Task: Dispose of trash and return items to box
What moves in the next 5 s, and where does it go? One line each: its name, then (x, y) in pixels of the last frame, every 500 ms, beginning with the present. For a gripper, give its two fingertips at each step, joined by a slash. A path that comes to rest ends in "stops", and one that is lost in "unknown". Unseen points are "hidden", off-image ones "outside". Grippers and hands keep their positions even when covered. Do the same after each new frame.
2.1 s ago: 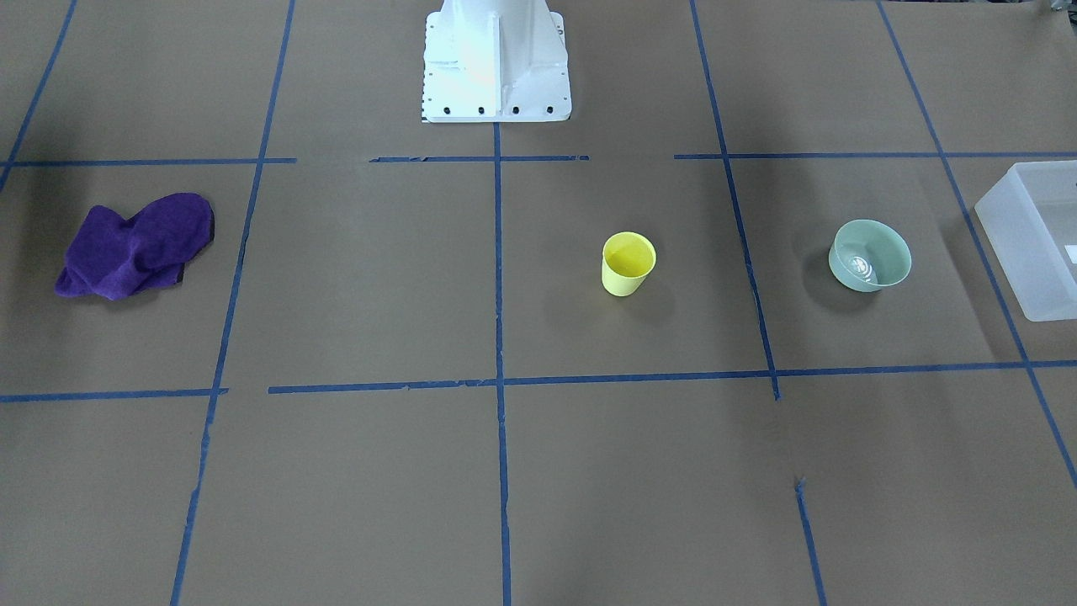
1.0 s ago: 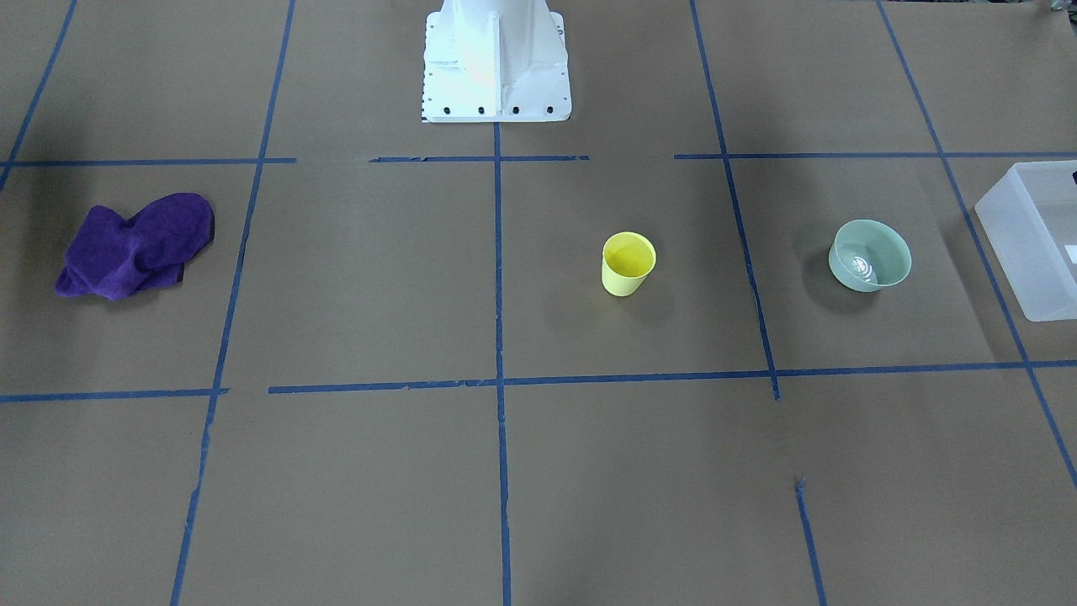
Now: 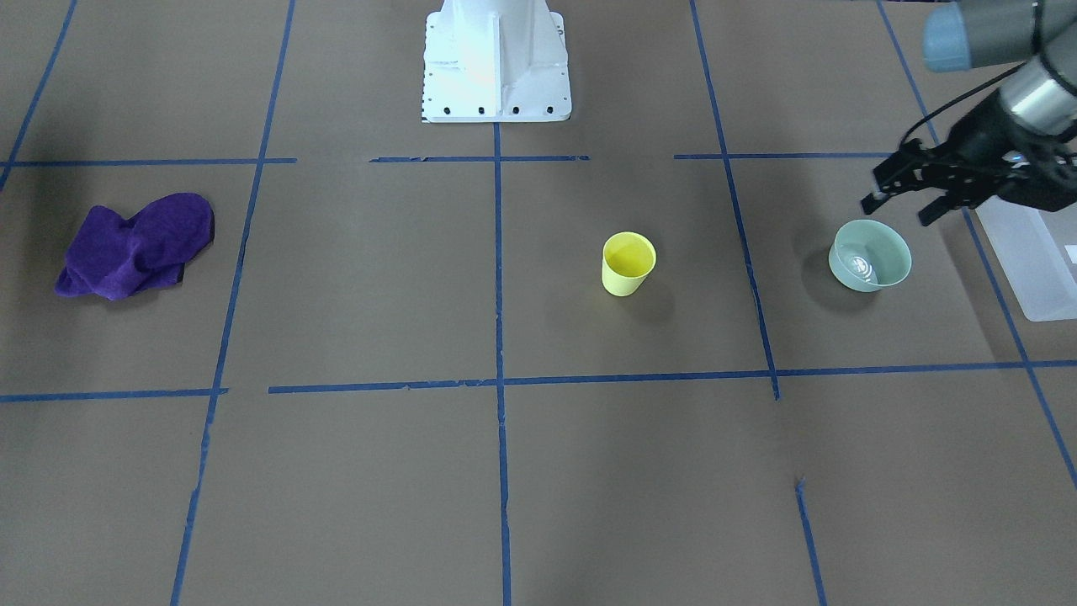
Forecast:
yellow cup: (628, 264) (628, 264) (628, 264) (624, 259) (619, 252) (615, 245) (733, 231) (963, 212) (1053, 208) (1061, 211) (1069, 215)
robot's left gripper: (919, 222)/(865, 211) (730, 229)/(675, 228) (701, 235)/(644, 241) (685, 242)/(630, 246) (667, 254)/(629, 256) (635, 251)/(633, 251) (732, 236)/(729, 236) (982, 214)/(979, 214) outside outside outside

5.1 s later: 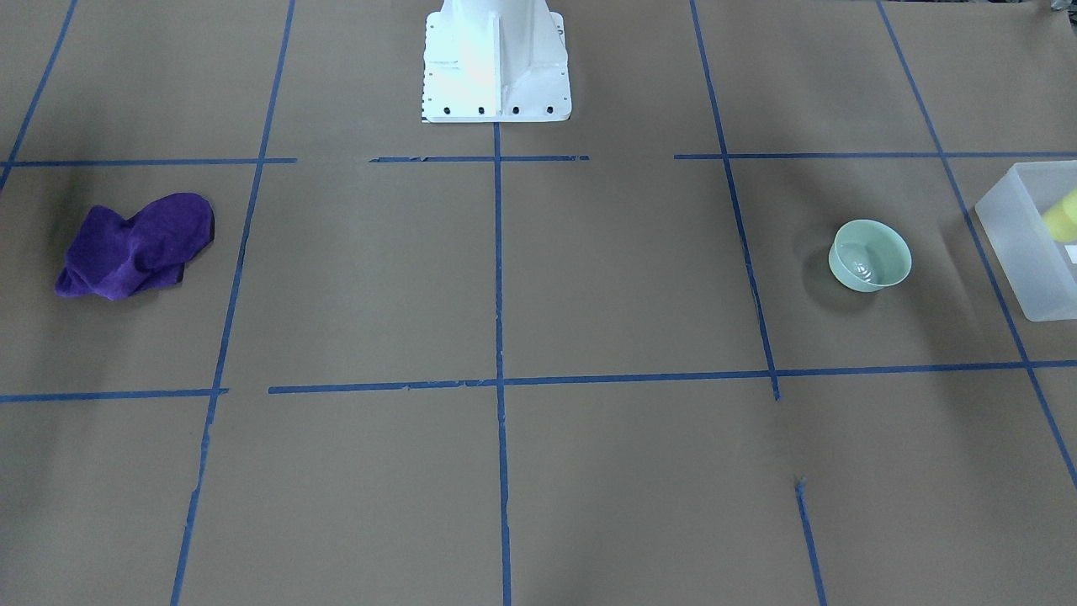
purple cloth: (135, 247) (135, 247) (135, 247) (135, 247) (135, 247) (135, 247) (117, 242) (88, 234) hidden hidden hidden
robot's left gripper: outside outside/(1075, 219) outside/(1069, 219) outside outside/(1053, 236) (1018, 255)/(965, 248) (953, 254)/(902, 247) (920, 250)/(869, 242) (914, 248)/(864, 241) (909, 248)/(858, 243) (899, 250)/(848, 248)
robot's right gripper: outside outside (4, 263)/outside (70, 262)/(7, 271) (137, 251)/(81, 254) (163, 252)/(111, 252) (158, 253)/(139, 253) (103, 227)/(100, 228) outside outside outside

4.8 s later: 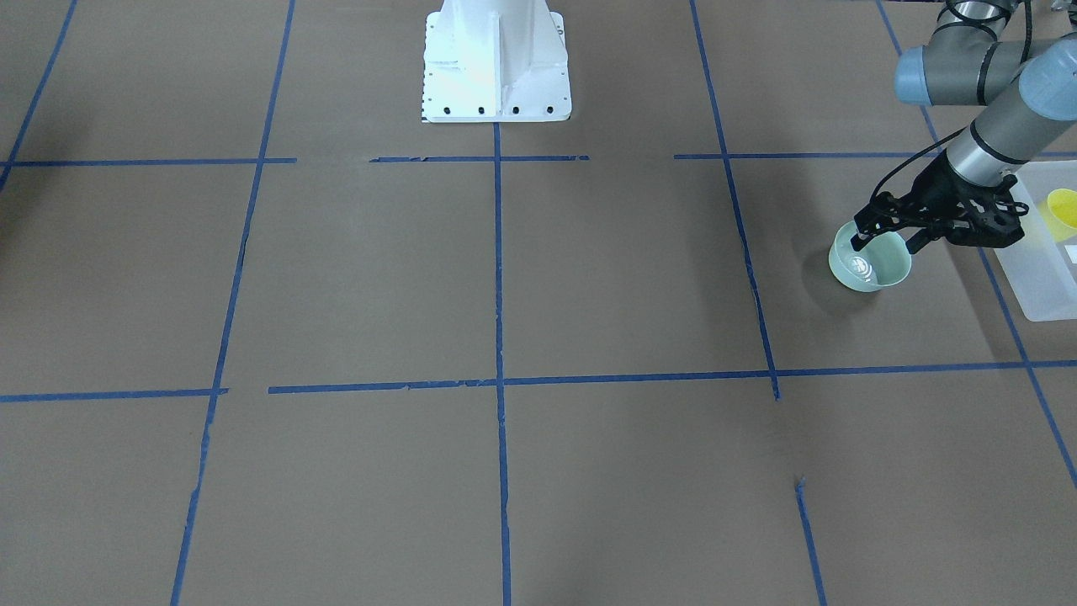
robot's left gripper: (905, 250)/(854, 247) (881, 256)/(830, 255) (850, 264)/(801, 265) (828, 265)/(818, 266) (852, 228)/(849, 228) (1026, 206)/(1023, 206) outside outside outside outside outside

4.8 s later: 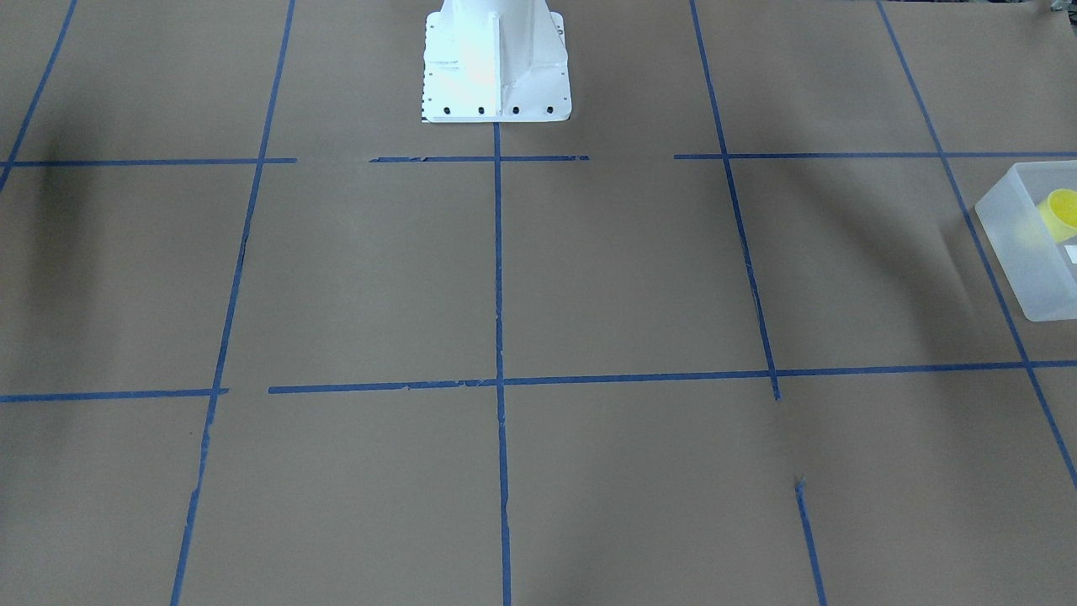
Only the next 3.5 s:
robot's left gripper: outside outside outside/(1069, 188) outside/(1060, 171) outside/(1052, 168) outside/(1028, 172) outside/(1028, 155) outside/(1062, 146)

